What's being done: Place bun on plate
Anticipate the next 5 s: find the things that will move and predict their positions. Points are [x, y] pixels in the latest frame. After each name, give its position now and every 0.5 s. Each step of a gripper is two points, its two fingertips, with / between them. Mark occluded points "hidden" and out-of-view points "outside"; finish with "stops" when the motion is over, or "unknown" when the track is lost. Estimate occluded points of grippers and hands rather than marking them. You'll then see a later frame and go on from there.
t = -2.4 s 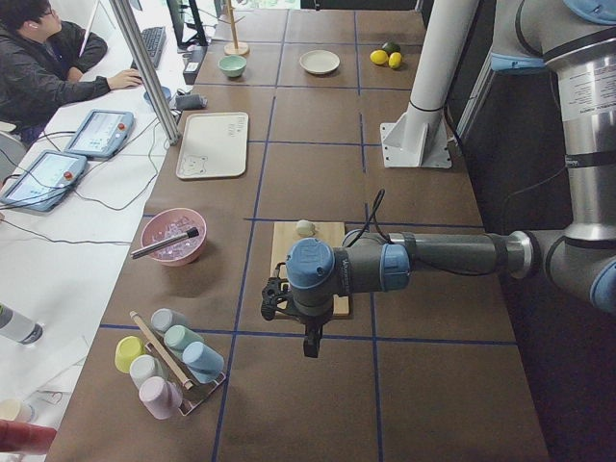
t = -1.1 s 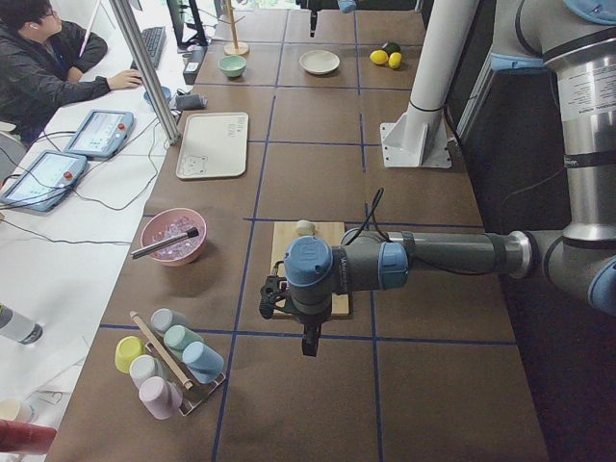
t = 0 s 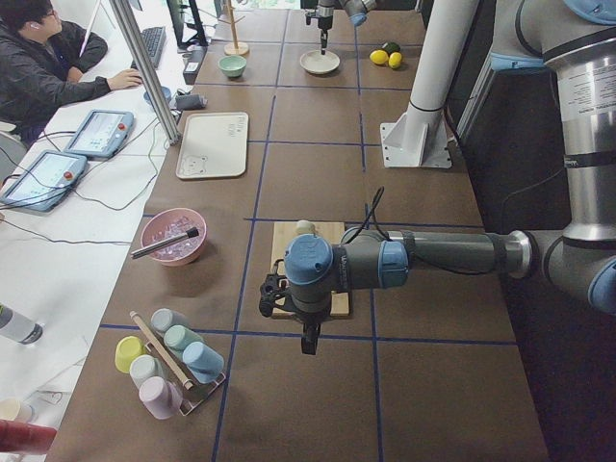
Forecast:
cream round plate: [320, 63] [320, 63] [306, 70] [304, 101] [306, 136] [306, 138] stops
robot's right gripper: [324, 55]/[324, 52] [322, 53]/[322, 53] [307, 59]/[307, 59] [304, 94]/[304, 94] [310, 122]/[311, 122] [309, 128]/[310, 126] [293, 115]/[297, 107] [280, 83]/[281, 73] [283, 51]/[282, 42] [294, 20]/[292, 11] [310, 11]/[308, 3]

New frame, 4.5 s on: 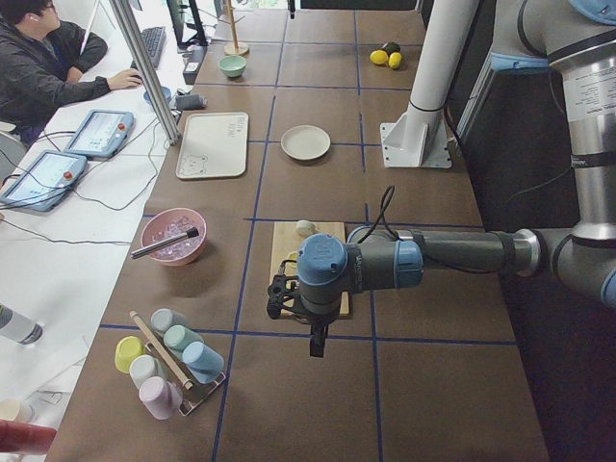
robot's left gripper: [319, 349]/[324, 312] [318, 349]/[323, 312] [316, 348]/[321, 311] [313, 343]/[318, 307] [311, 340]/[317, 303] [314, 342]/[319, 305] [297, 332]/[306, 296] [274, 314]/[287, 280] [276, 258]/[287, 230] [289, 234]/[295, 212] [293, 236]/[300, 216]
robot's right gripper: [294, 20]/[291, 12] [310, 11]/[308, 3] [313, 8]/[314, 0] stops

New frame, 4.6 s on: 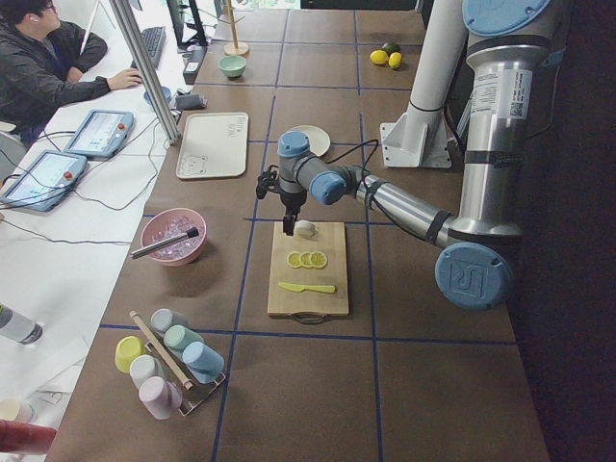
white bun: [305, 228] [305, 228] [305, 228] [306, 226] [306, 214] [306, 185] [305, 157] [305, 144] [305, 144] [305, 144] hidden
robot's left gripper: [290, 235]/[297, 214] [295, 234]/[301, 214] [300, 234]/[305, 216] [303, 233]/[306, 223] [303, 216]/[304, 214] [298, 165]/[298, 162] [298, 140]/[298, 138] [302, 144]/[302, 140] [302, 143]/[301, 129] [296, 152]/[299, 137] [273, 188]/[283, 170]

